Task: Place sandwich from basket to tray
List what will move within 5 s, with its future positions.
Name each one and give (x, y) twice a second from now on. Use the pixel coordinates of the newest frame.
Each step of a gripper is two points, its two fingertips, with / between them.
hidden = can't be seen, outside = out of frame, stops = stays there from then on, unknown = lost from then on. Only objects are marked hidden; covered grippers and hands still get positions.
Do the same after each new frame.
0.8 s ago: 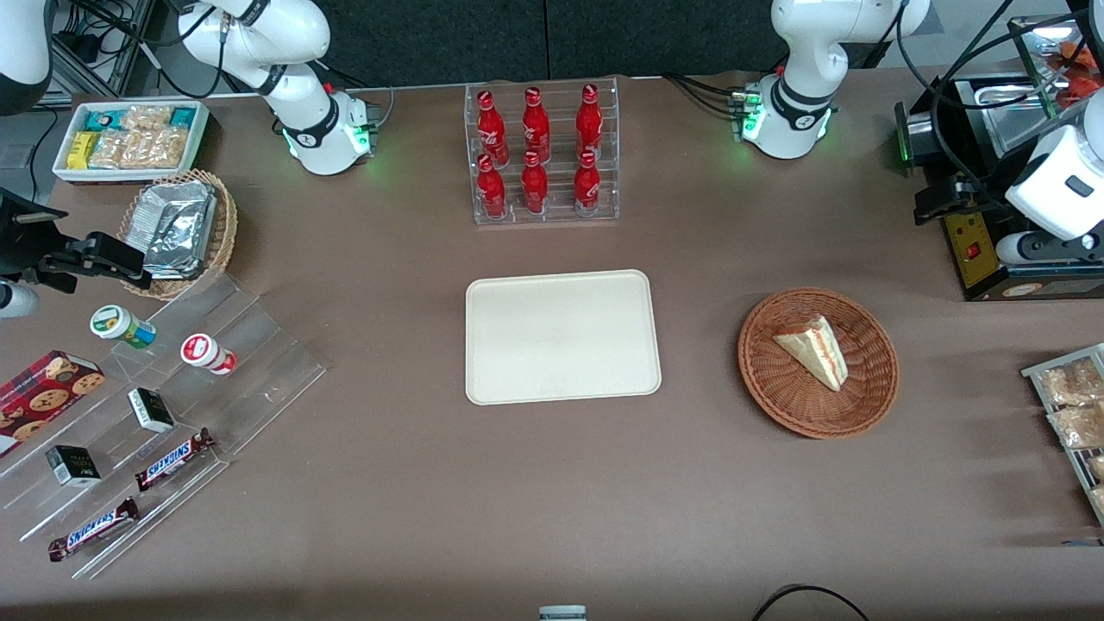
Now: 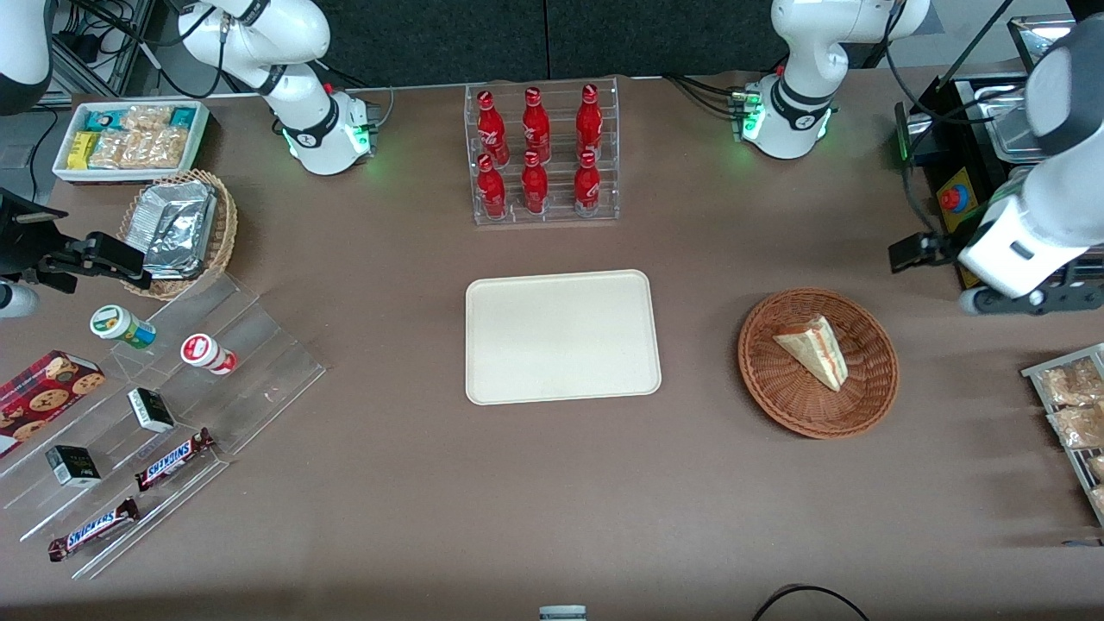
triangular sandwich: (814, 350) (814, 350) (814, 350) (814, 350) (814, 350) (814, 350) (804, 341) (792, 329) (736, 314) (638, 314) (585, 329)
gripper: (896, 265)/(964, 262) (855, 308)/(910, 297) (817, 332)/(858, 307) (812, 339)/(848, 311) (808, 348)/(838, 320) (802, 349)/(831, 321) (807, 344)/(818, 334) (817, 322)/(824, 317) (727, 284)/(735, 281) (625, 286)/(633, 285) (574, 302)/(582, 301)

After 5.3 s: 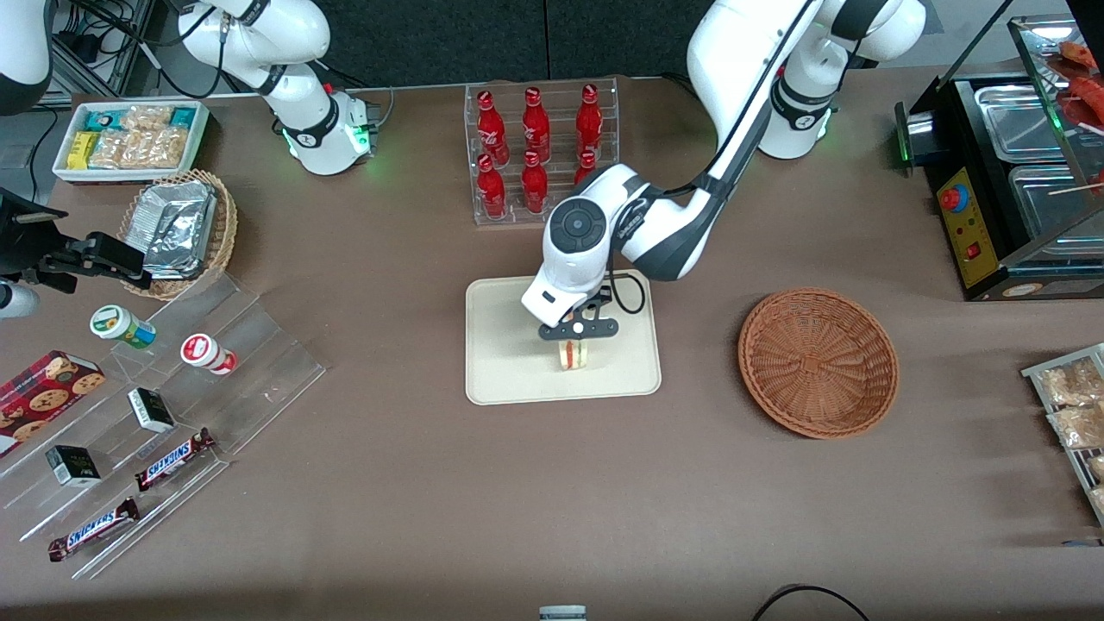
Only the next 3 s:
gripper: (568, 313)/(575, 312) (560, 312)/(567, 312) (559, 314)/(566, 313) (548, 303)/(587, 299) (624, 256)/(682, 239) (778, 226)/(844, 212) (906, 221)/(975, 219)

